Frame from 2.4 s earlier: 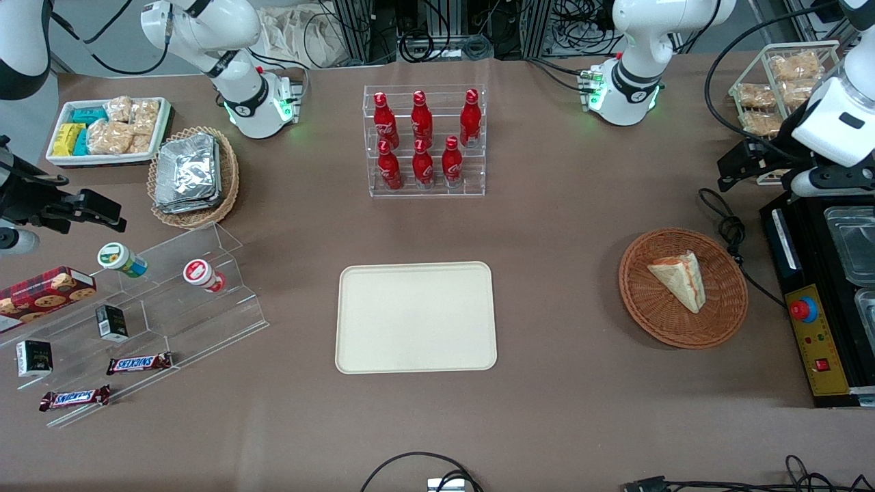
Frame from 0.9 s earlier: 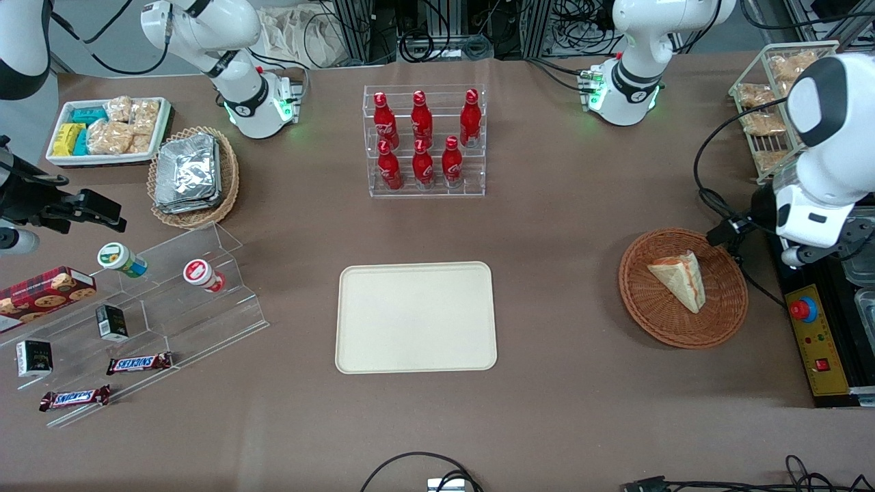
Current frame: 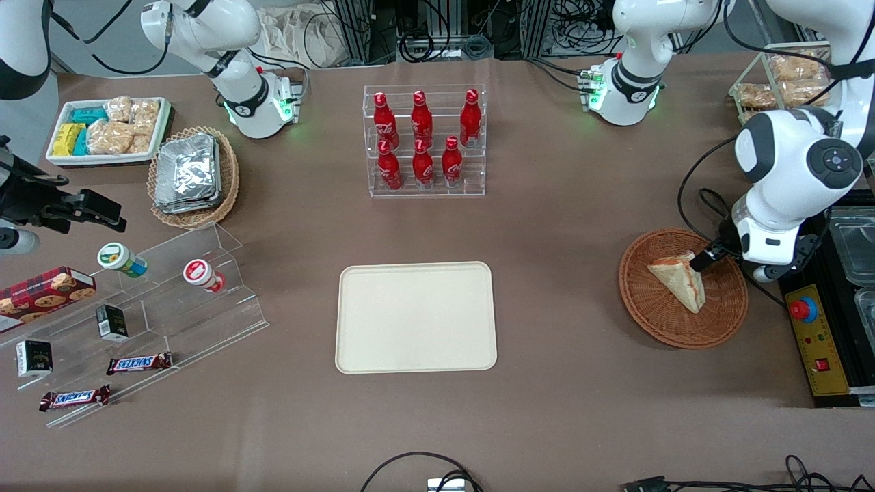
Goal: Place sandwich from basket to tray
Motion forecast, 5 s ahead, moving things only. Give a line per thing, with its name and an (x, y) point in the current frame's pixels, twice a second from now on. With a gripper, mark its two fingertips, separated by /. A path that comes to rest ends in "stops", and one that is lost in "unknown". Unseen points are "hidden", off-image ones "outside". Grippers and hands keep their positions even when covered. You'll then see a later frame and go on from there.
triangular sandwich: (681, 280) (681, 280) (681, 280) (681, 280) (681, 280) (682, 281) (680, 283) (629, 282) (576, 280) (511, 299) (479, 309)
gripper: (695, 268)/(724, 245) (686, 281)/(711, 257) (677, 287)/(699, 263) (670, 287)/(690, 264) (673, 282)/(682, 273) (675, 276)/(686, 270) (673, 269)/(687, 268) (640, 261)/(655, 261) (570, 258)/(586, 258) (504, 277)/(519, 277) (474, 290)/(487, 289)

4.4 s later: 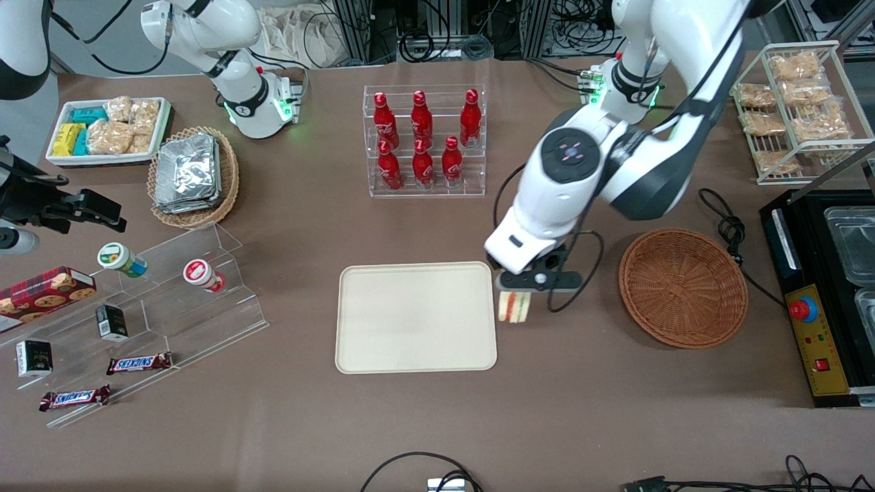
triangular sandwich: (514, 298) (482, 308) (466, 309) stops
gripper: (509, 274)/(525, 274) (475, 289)/(489, 288) (460, 293)/(473, 293) (457, 297)/(469, 297) (452, 301)/(471, 301) (441, 313)/(477, 305) (474, 326)/(513, 311) (555, 333)/(598, 308) (609, 316)/(655, 294) (657, 289)/(707, 274) (705, 242)/(758, 235)

